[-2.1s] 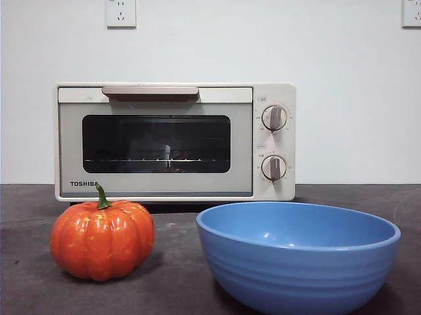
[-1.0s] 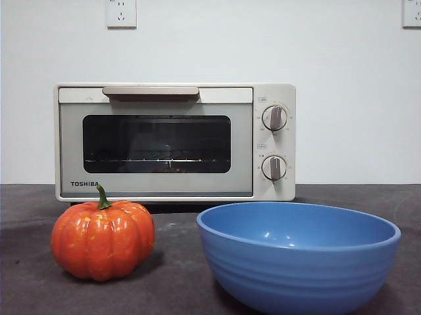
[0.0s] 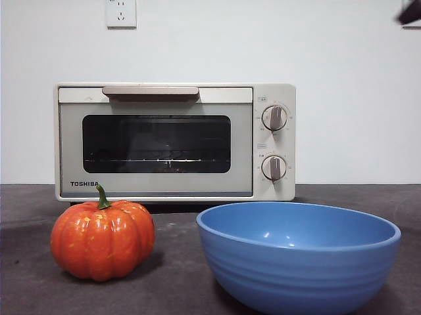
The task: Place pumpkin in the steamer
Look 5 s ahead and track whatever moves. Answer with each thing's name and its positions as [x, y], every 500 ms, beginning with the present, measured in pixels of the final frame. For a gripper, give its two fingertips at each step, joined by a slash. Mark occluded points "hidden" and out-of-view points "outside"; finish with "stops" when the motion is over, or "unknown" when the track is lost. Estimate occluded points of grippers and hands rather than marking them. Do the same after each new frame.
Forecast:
orange pumpkin: [103, 239] [103, 239] [103, 239] [103, 239] [104, 238] [108, 216] [147, 127] [266, 180] [290, 235] [292, 245] [292, 245]
right gripper: [375, 0]/[399, 22] [183, 17]/[222, 41] [70, 112]/[140, 128] [53, 206]/[131, 191] [58, 244]/[135, 215] [64, 221]/[138, 194] [104, 118]/[175, 111] [225, 178]/[284, 159] [251, 240]/[304, 211] [232, 177]/[291, 164] [315, 62]/[369, 77]

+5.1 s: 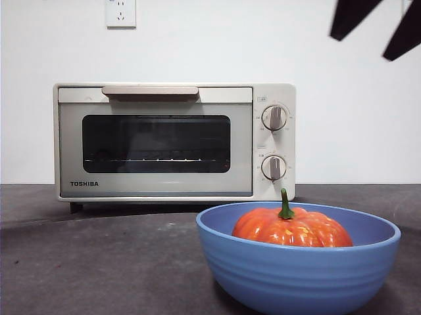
toaster oven door: [156, 142] [156, 142] [156, 142] [156, 142] [156, 142] [152, 144] [139, 163] [135, 202] [136, 213] stops
left gripper: outside [110, 33]/[114, 29] [136, 69]/[140, 64] [143, 84]/[148, 80] [145, 88]/[149, 85] [144, 96]/[149, 92] [129, 127]/[135, 124] [116, 111]/[123, 108] [52, 44]/[61, 40] outside outside
right gripper: [335, 38]/[388, 58] [355, 26]/[407, 51] [354, 26]/[407, 51] [354, 26]/[407, 51] [354, 26]/[407, 51] [354, 26]/[407, 51] [354, 26]/[407, 51] [358, 31]/[415, 58] [346, 90]/[407, 117] [338, 168]/[385, 184] [349, 222]/[387, 224]

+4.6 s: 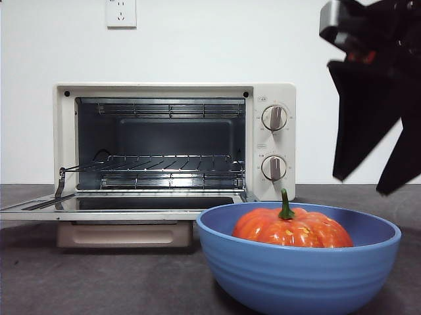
orange pumpkin: [292, 245] [292, 245] [287, 244] [243, 124] [185, 120] [177, 132] [182, 141] [182, 143] stops
blue bowl: [299, 257] [299, 257] [299, 256] [246, 130] [185, 126] [177, 136] [182, 144] stops
right gripper: [338, 179]/[382, 193] [351, 228]/[388, 228] [347, 241]/[367, 235] [305, 129]/[315, 129] [235, 125]/[240, 126] [220, 136]/[224, 138] [217, 139]/[233, 144] [219, 97]/[242, 104] [222, 53]/[248, 61] outside [317, 16]/[339, 38]

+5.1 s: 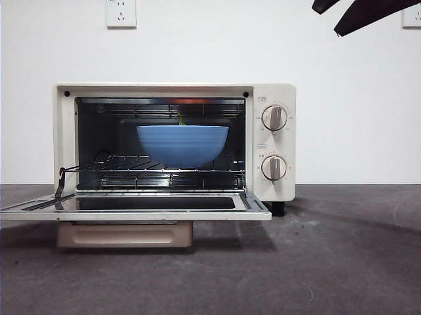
blue bowl: [183, 146] [183, 146] [183, 146] [184, 144] [186, 138] [187, 134] [187, 140] stops
toaster oven door: [136, 213] [136, 213] [136, 213] [136, 208] [137, 186] [145, 150] [155, 142] stops
left gripper: outside outside [4, 205]/[10, 200] [19, 224]/[25, 220] [31, 208]/[36, 202] [50, 173]/[54, 168] [61, 144]/[64, 139] [65, 82]/[67, 77] [48, 10]/[51, 6] outside outside
right gripper: [316, 11]/[338, 34] [317, 6]/[338, 30] [318, 7]/[339, 30] [320, 9]/[341, 32] [320, 9]/[341, 32] [320, 9]/[341, 32] [320, 9]/[342, 32] [315, 3]/[336, 27] [302, 0]/[322, 13] [298, 0]/[317, 7] [296, 0]/[315, 5]

